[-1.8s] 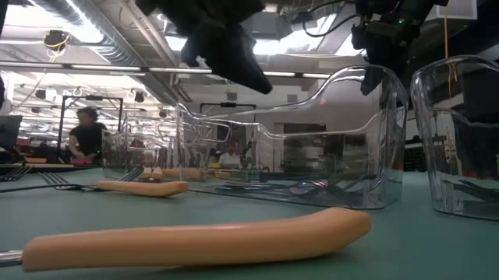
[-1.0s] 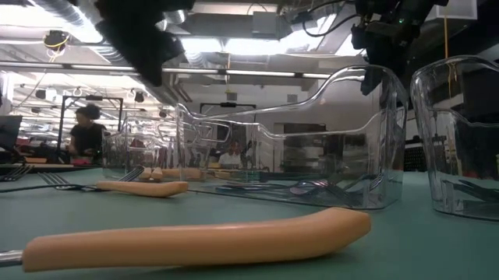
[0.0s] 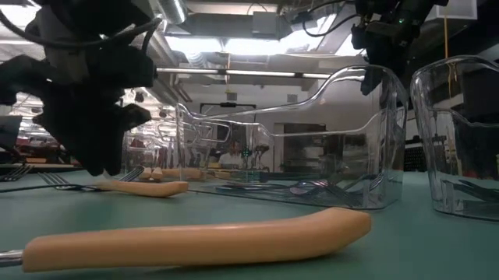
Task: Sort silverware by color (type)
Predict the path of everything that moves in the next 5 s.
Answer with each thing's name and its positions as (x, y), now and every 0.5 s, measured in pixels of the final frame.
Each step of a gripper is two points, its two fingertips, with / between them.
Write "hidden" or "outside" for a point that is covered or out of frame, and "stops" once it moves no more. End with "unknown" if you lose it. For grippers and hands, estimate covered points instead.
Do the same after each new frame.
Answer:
fork with orange handle: (125, 187) (125, 187) (130, 186) (134, 176) (145, 119) (188, 61) (191, 89) (175, 109) (158, 127) (157, 148) (162, 160)
robot's left gripper: (116, 174)/(101, 174) (115, 187)/(100, 188) (117, 189)/(106, 191) (114, 186)/(111, 186) (118, 119)/(114, 118) (170, 68)/(167, 67) (179, 88)/(177, 88) (169, 106)/(167, 106) (151, 124)/(150, 124) (151, 143)/(149, 143) (153, 156)/(151, 157)

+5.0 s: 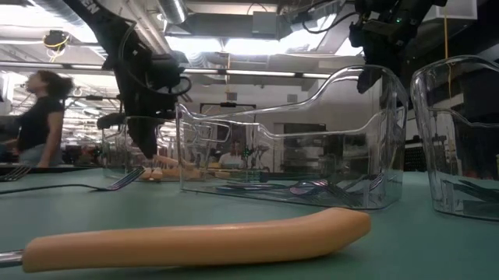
robot's left gripper: (153, 156)/(151, 157) (152, 163)/(150, 163) (153, 162)/(148, 164) (154, 160)/(150, 161) (173, 129)/(171, 130) (166, 97)/(168, 96) (142, 76)/(146, 72) (88, 109)/(93, 106) (71, 160)/(75, 161) (73, 179)/(76, 181) (71, 190)/(74, 193)

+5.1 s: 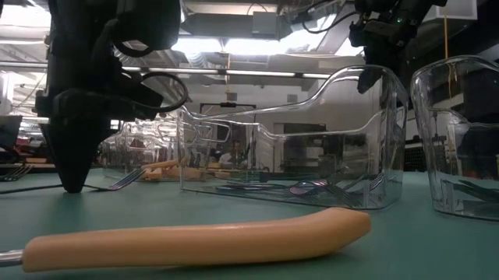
iridescent metal fork: (69, 186) (79, 165) (94, 111) (212, 30) (263, 44) (280, 104) (290, 133) (295, 142) (300, 154) (306, 176) (309, 184)
clear plastic bin: (298, 149) (298, 149) (298, 149) (298, 149) (298, 149) (298, 149) (291, 147) (279, 144) (274, 143) stops
robot's left gripper: (71, 190)/(74, 193) (56, 182)/(56, 182) (96, 115)/(96, 115) (227, 23)/(227, 23) (280, 18)/(280, 18) (293, 94)/(292, 95) (295, 143)/(294, 144) (295, 147)/(294, 148) (296, 146)/(294, 148) (301, 138)/(293, 146) (297, 79)/(291, 85)
robot's right gripper: (360, 90)/(361, 93) (360, 90)/(361, 93) (361, 91)/(362, 93) (361, 91)/(362, 93) (361, 91)/(362, 93) (360, 91)/(362, 93) (360, 91)/(362, 93) (360, 91)/(362, 93) (361, 91)/(362, 93) (361, 91)/(363, 93) (382, 98)/(380, 99)

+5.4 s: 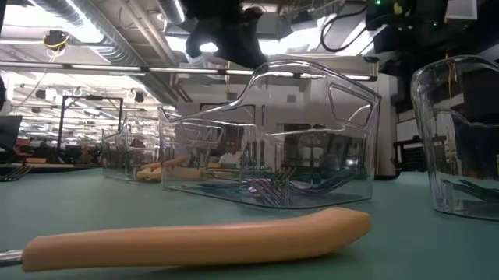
black fork: hidden hidden hidden hidden hidden hidden hidden hidden (425, 187) (421, 188) (408, 187)
robot's left gripper: (267, 67)/(263, 71) (248, 83)/(245, 86) (250, 82)/(246, 84) (250, 83)/(246, 85) (249, 83)/(246, 85) (249, 83)/(246, 85) (249, 83)/(246, 85) (249, 83)/(246, 85) (249, 83)/(246, 85) (249, 83)/(246, 85) (239, 91)/(236, 93)
robot's right gripper: (411, 102)/(406, 104) (435, 114)/(427, 115) (459, 150)/(450, 151) (467, 165)/(457, 166) (476, 173)/(465, 174) (485, 183)/(474, 185) (486, 191)/(475, 193) (476, 192)/(465, 194) (425, 188)/(416, 188) (419, 188)/(410, 188) (409, 188)/(408, 188)

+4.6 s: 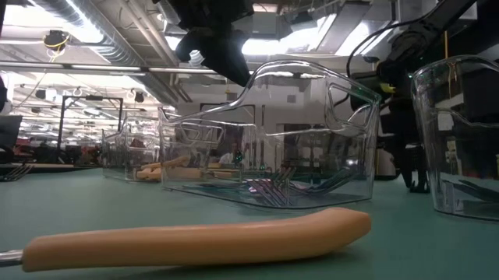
black fork: (420, 188) (405, 187) (383, 182) (365, 175) (343, 156) (326, 116) (327, 85) (352, 59) (398, 39) hidden (491, 6)
robot's left gripper: (249, 83)/(246, 85) (235, 94)/(232, 96) (217, 83)/(216, 84) (210, 89)/(211, 89) (211, 88)/(212, 89) stops
robot's right gripper: (419, 188)/(410, 188) (409, 188)/(408, 188) (379, 183)/(379, 183) (348, 173)/(348, 173) (335, 158)/(335, 158) (322, 119)/(322, 119) (317, 81)/(317, 81) (342, 59)/(342, 59) (423, 33)/(423, 33) outside outside

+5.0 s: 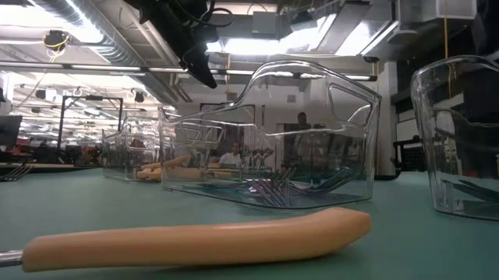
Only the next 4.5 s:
black fork: (491, 6) (479, 9) (479, 8) hidden hidden (425, 51) (416, 65) (412, 72) stops
robot's left gripper: (214, 87)/(215, 87) (214, 87)/(215, 86) (216, 85)/(217, 85) (231, 69)/(233, 68) (242, 54)/(245, 52) (259, 76)/(261, 75) (243, 130)/(246, 130) (237, 148)/(240, 147) (223, 169)/(226, 168) (221, 179)/(223, 179)
robot's right gripper: outside outside outside outside outside (427, 102)/(423, 105) (400, 110)/(397, 112) stops

